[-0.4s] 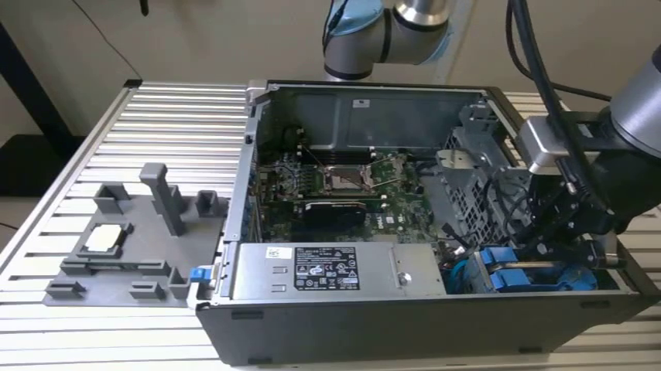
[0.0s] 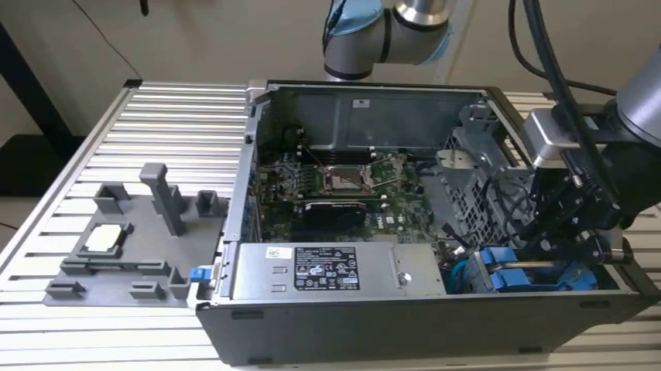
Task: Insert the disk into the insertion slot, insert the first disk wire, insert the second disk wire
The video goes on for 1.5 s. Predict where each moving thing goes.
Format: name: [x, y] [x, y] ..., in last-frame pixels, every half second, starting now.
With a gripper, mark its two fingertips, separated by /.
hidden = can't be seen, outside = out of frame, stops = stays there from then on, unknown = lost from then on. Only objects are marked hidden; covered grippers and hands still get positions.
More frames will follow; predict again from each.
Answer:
gripper: [532, 235]/[537, 247] [535, 231]/[540, 243] [540, 225]/[545, 237] [540, 225]/[545, 236]

